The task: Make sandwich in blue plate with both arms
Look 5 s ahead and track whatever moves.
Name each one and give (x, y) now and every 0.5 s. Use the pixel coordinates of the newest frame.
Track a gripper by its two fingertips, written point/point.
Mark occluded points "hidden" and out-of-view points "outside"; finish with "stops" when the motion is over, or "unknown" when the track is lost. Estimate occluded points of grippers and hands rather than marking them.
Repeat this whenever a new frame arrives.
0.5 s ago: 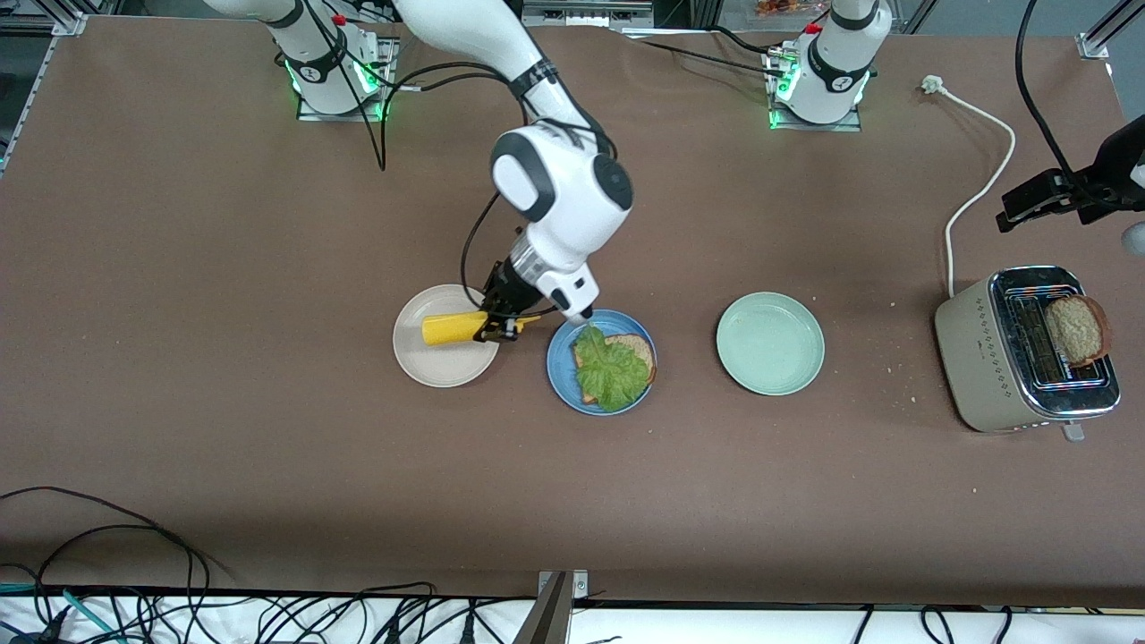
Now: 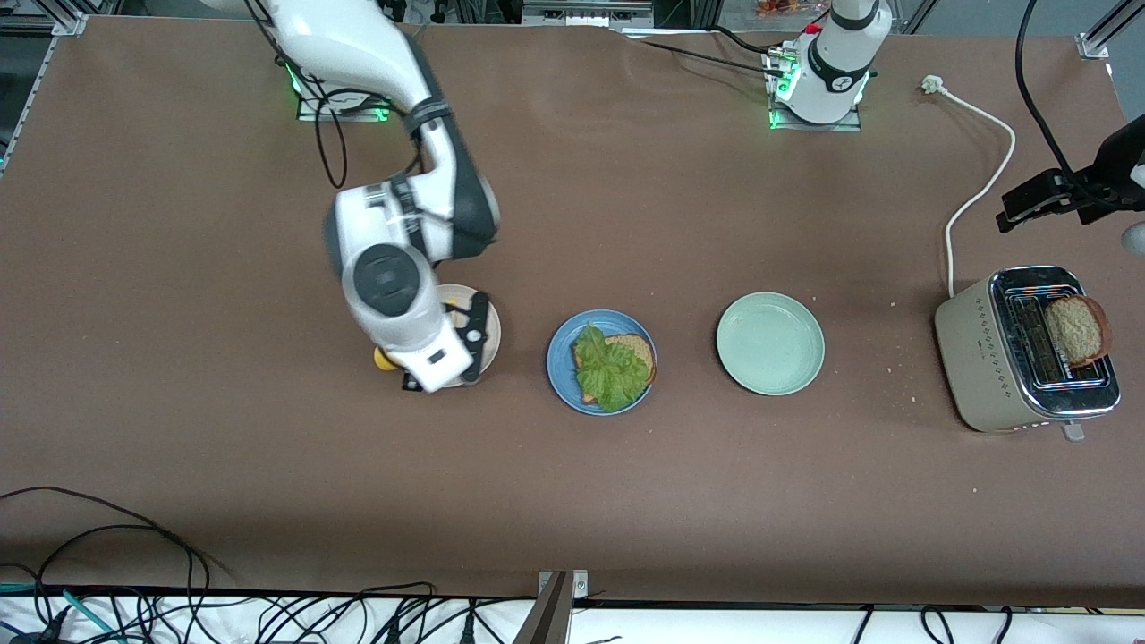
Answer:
yellow mustard bottle: (392, 354) (379, 343) (367, 332) (355, 320) stops
toasted bread slice: (1077, 331) (1077, 331) (1077, 331) (1077, 331) (1077, 331) (1077, 331) (1077, 331) (1077, 331) (1077, 331) (1091, 331) (1116, 308)
robot's left gripper: (1002, 224)/(1077, 217) (1002, 224)/(1077, 217) (1001, 224)/(1077, 217) (1004, 224)/(1079, 217) (1013, 226)/(1088, 217) (1011, 287)/(1078, 274) (1066, 318)/(1128, 307) (1073, 317)/(1130, 307) (1070, 317)/(1103, 312) (1092, 316)/(1100, 316) outside
robot's right gripper: (424, 367)/(427, 347) (389, 365)/(389, 344) (354, 361)/(350, 340) (363, 332)/(357, 314) (354, 325)/(348, 308) (365, 329)/(358, 311) (355, 343)/(343, 302) (295, 349)/(290, 299) (264, 355)/(264, 303) (247, 355)/(256, 307) (214, 335)/(246, 297)

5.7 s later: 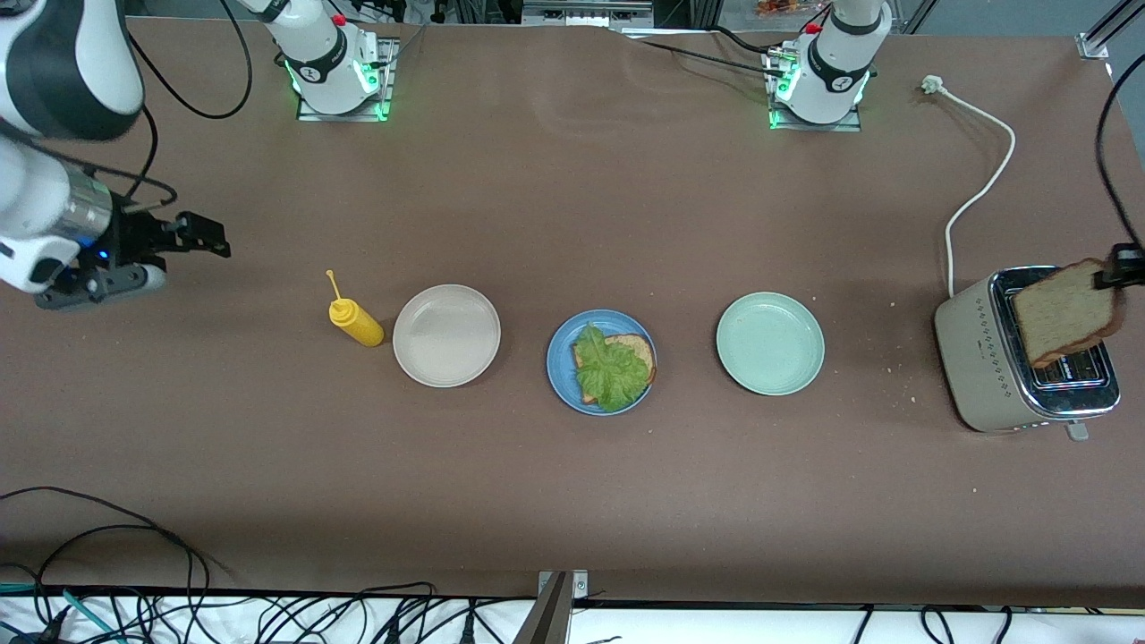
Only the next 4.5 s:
toasted bread slice: (1066, 311) (888, 332) (713, 336) (609, 349) (593, 357) stops
robot's left gripper: (1099, 281)/(1105, 282) (920, 311)/(924, 312) (726, 317)/(730, 317) (618, 332)/(622, 331) (609, 338)/(614, 337) (617, 354)/(648, 348) (692, 370)/(730, 360) (800, 356)/(848, 353) (926, 292)/(996, 291) (998, 210)/(1077, 203)
robot's right gripper: (164, 266)/(223, 251) (91, 213)/(160, 204) (75, 205)/(148, 202) (67, 202)/(140, 200) (68, 206)/(141, 204) stops

